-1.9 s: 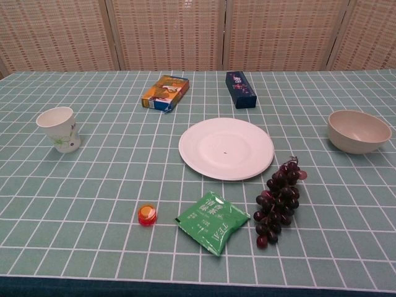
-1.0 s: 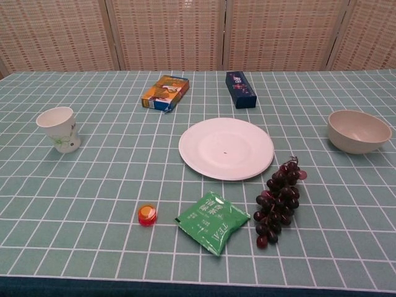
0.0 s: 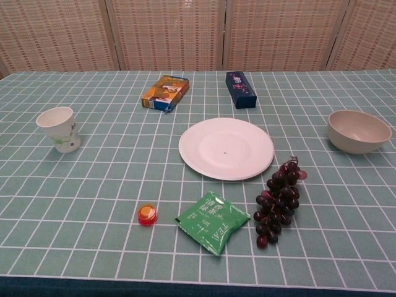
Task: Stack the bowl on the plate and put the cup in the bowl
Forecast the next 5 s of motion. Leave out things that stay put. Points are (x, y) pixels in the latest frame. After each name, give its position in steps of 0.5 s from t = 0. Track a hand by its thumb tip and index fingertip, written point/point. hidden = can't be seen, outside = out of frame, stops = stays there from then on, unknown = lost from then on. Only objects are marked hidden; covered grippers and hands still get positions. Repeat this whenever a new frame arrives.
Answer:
beige bowl: (359, 131) (359, 131) (356, 130) (351, 129) (299, 97) (222, 111) (216, 131) (229, 136) stops
right robot hand: outside (379, 146)/(364, 126) (371, 144)/(366, 138) (368, 135)/(364, 130) (322, 96)/(318, 91) (243, 109)/(238, 104) (235, 129)/(230, 124) (258, 150)/(223, 111) (298, 131)/(258, 71) outside outside

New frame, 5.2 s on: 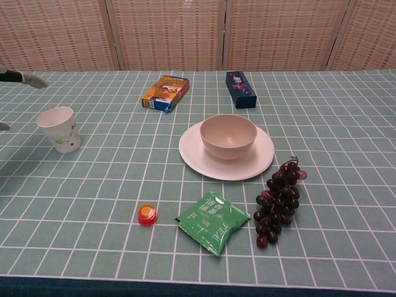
white paper cup with green print: (60, 129) (60, 129) (60, 129) (63, 128) (67, 114) (127, 81) (196, 80) (222, 95) (223, 110) (227, 127) (228, 130)
left robot hand: (9, 128)/(46, 85) (33, 134)/(68, 98) (51, 136)/(81, 108) (56, 135)/(78, 118) (61, 119)/(82, 103) (119, 88)/(143, 69) (188, 88)/(214, 67) (215, 102)/(240, 82) (217, 119)/(242, 98) (220, 132)/(251, 103) (199, 93)/(225, 55)

